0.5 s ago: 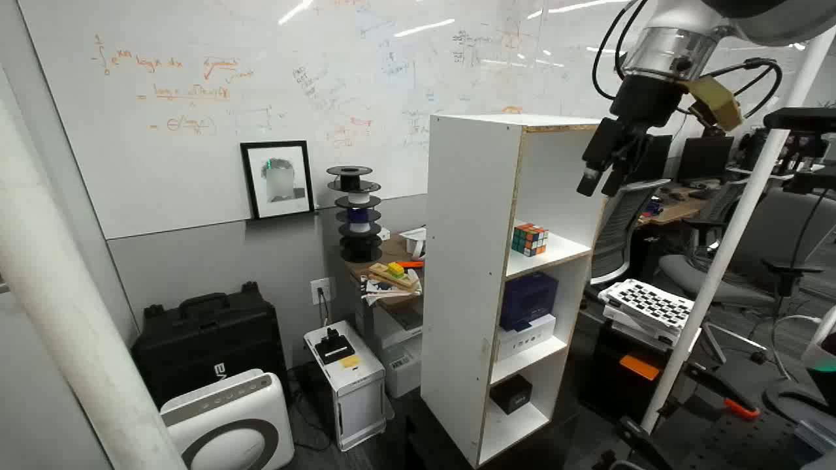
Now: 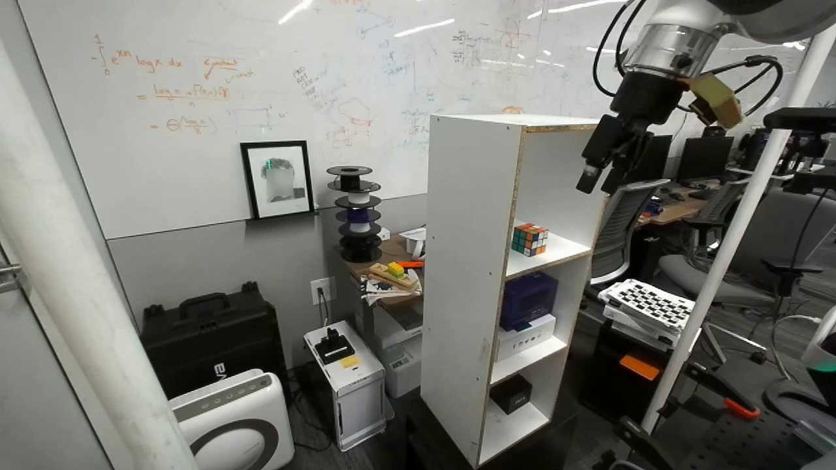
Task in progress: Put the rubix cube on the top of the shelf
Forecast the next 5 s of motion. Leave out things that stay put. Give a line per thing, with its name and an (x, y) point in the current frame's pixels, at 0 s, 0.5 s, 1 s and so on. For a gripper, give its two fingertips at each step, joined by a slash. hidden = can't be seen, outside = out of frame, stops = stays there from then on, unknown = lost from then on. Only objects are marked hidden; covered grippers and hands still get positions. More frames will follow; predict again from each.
gripper: (606, 192)/(584, 192) (625, 225)/(601, 232) (608, 224)/(580, 233) (583, 235)/(555, 242) (570, 266)/(543, 273) (568, 266)/(541, 274) (568, 260)/(542, 268) (559, 222)/(532, 227) (551, 231)/(524, 236) (540, 237)/(523, 240) (545, 246)/(529, 249)

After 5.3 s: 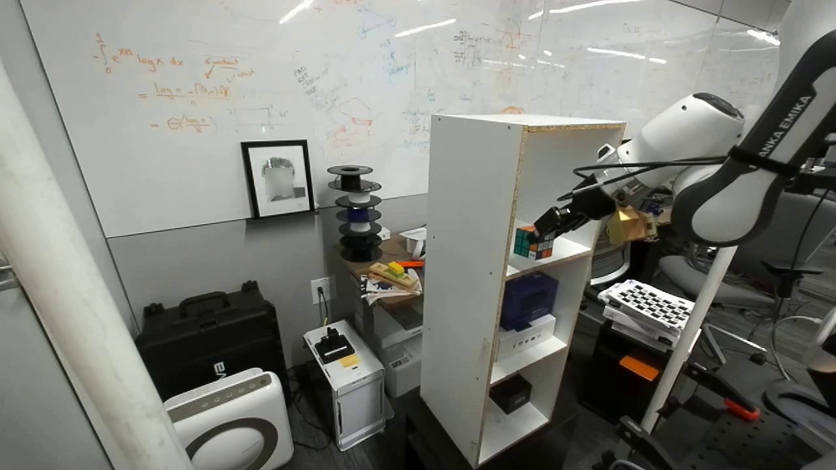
Rubik's cube: (533, 243) (537, 218) (541, 182) (532, 154) (533, 127) (543, 100) (549, 95) (549, 107) stops
gripper: (545, 239)/(529, 242) (549, 217)/(533, 219) (556, 183)/(538, 181) (547, 181)/(530, 175) (544, 81)/(525, 68) (564, 64)/(543, 53) (565, 102)/(543, 96) (569, 90)/(536, 76) (572, 74)/(540, 55) (584, 96)/(553, 78) (593, 133)/(563, 121)

